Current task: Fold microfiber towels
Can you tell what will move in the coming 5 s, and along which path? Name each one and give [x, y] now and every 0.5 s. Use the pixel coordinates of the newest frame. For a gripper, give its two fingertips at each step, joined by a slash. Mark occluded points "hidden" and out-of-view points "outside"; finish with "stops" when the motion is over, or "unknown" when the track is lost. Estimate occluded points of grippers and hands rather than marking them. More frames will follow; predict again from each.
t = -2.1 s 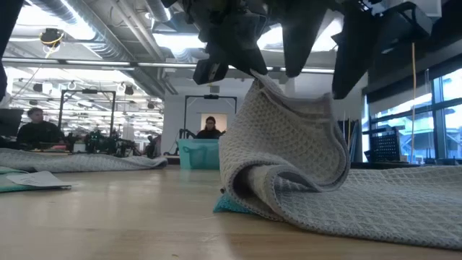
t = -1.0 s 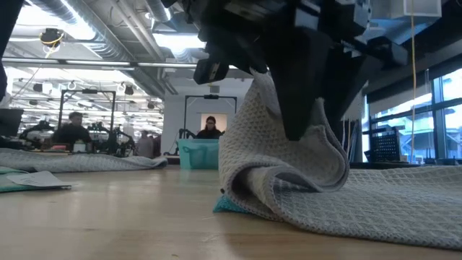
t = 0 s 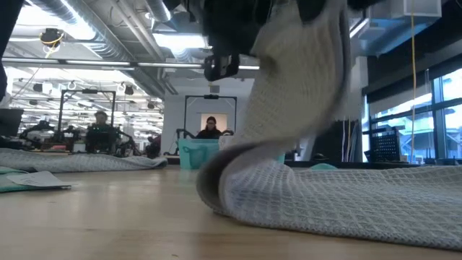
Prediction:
gray waffle towel: [321, 155] [349, 152] [377, 150] [393, 149] [388, 163] [379, 192] stops
robot's left gripper: [266, 53]/[266, 53] [312, 30]/[312, 30] [373, 20]/[373, 20] [371, 28]/[371, 28] [367, 38]/[374, 14] [347, 37]/[355, 2] outside outside outside outside outside
robot's right gripper: [322, 20]/[323, 21] outside outside outside outside outside outside/[438, 8] [338, 125]/[363, 121] [304, 143]/[331, 139] [374, 127]/[338, 133] [365, 135]/[317, 146]

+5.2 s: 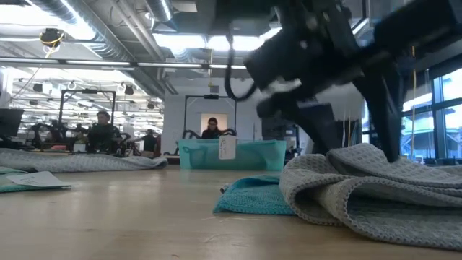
gray waffle towel: [379, 192] [382, 189] [384, 186] [389, 185] [391, 188] [388, 195] stops
robot's right gripper: [395, 161]/[343, 169] [408, 150]/[399, 153] [444, 147]/[436, 149] outside outside outside [371, 43]/[358, 75] [314, 98]/[301, 123] [331, 141]/[310, 166] [310, 139]/[288, 163] [324, 154]/[298, 176]

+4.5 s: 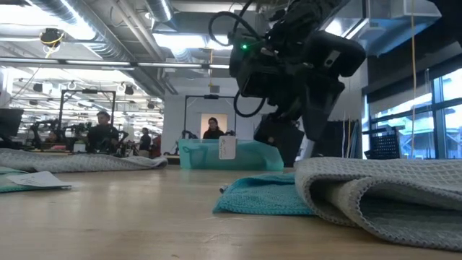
gray waffle towel: [388, 196] [388, 196] [387, 195] [372, 179] [309, 112] [267, 100] [238, 100] [234, 106] [221, 100] [219, 95] [224, 93]
robot's left gripper: outside outside outside outside outside outside outside [188, 9]/outside [190, 44]/[204, 34] [200, 47]/[211, 35] [199, 71]/[212, 59]
robot's right gripper: [310, 139]/[288, 163] [324, 154]/[298, 176] [327, 149]/[312, 166] [346, 129]/[344, 131] [302, 15]/[301, 17] [262, 34]/[262, 36] [236, 39]/[236, 40] [226, 47]/[226, 48] [221, 41]/[221, 42] [222, 36]/[222, 37] [219, 22]/[219, 23]

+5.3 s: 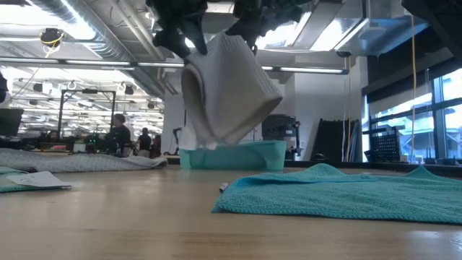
gray waffle towel: [227, 92] [229, 91] [230, 91] [231, 91] [220, 97] [225, 118] [228, 138] [229, 142] [230, 145] [230, 148] [230, 150]
robot's left gripper: [195, 64]/[206, 55] [208, 57]/[209, 56] [205, 67]/[214, 58] [199, 88]/[206, 84] [194, 81]/[194, 81] [203, 108]/[203, 108] [207, 128]/[209, 128] [198, 127]/[201, 128] [195, 128]/[199, 128] [196, 105]/[199, 104] [208, 65]/[210, 58]
robot's right gripper: [227, 31]/[227, 32] [227, 33]/[227, 34] [227, 33]/[227, 34] [226, 32]/[226, 34] [228, 49]/[228, 50] [232, 88]/[232, 89] [243, 120]/[245, 123] [243, 122]/[249, 126] [247, 107]/[249, 117] [235, 106]/[237, 110] [251, 90]/[253, 98]

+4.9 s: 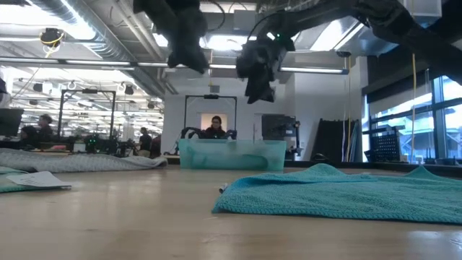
teal microfiber towel: [346, 195] [346, 195] [346, 195] [346, 195] [346, 195] [345, 196] [339, 198] [338, 198] [337, 196] [345, 177] [344, 170]
robot's left gripper: [205, 72]/[207, 67] [211, 56]/[212, 49] [219, 46]/[220, 36] [224, 40]/[226, 31] [223, 37]/[228, 27] [223, 40]/[228, 31] [223, 40]/[227, 32] [223, 40]/[227, 32] [222, 43]/[226, 35] [224, 39]/[226, 29] [223, 26]/[223, 13]
robot's right gripper: [246, 94]/[248, 101] [260, 56]/[262, 65] [292, 56]/[296, 65] [365, 135]/[357, 140] [365, 153]/[368, 165] [358, 169]/[368, 181] [347, 165]/[359, 178] [337, 156]/[343, 163] [340, 143]/[341, 144] [333, 67]/[334, 68] [316, 77]/[317, 79]

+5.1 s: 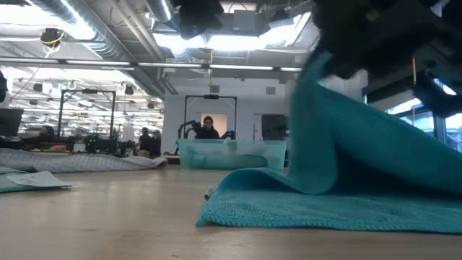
teal microfiber towel: [343, 170] [315, 177] [297, 180] [288, 178] [278, 177] [256, 213] [256, 213] [256, 213] [259, 214] [266, 215] [282, 216]
robot's left gripper: [222, 25]/[222, 12] [216, 12]/outside [215, 13]/outside [214, 15]/outside [214, 15]/outside [200, 18]/[196, 3] [191, 25]/[186, 11] [189, 27]/[190, 12] [183, 18]/[184, 2] stops
robot's right gripper: [299, 79]/[301, 81] [230, 41]/[232, 43] outside outside outside outside/[375, 1] outside outside outside outside outside

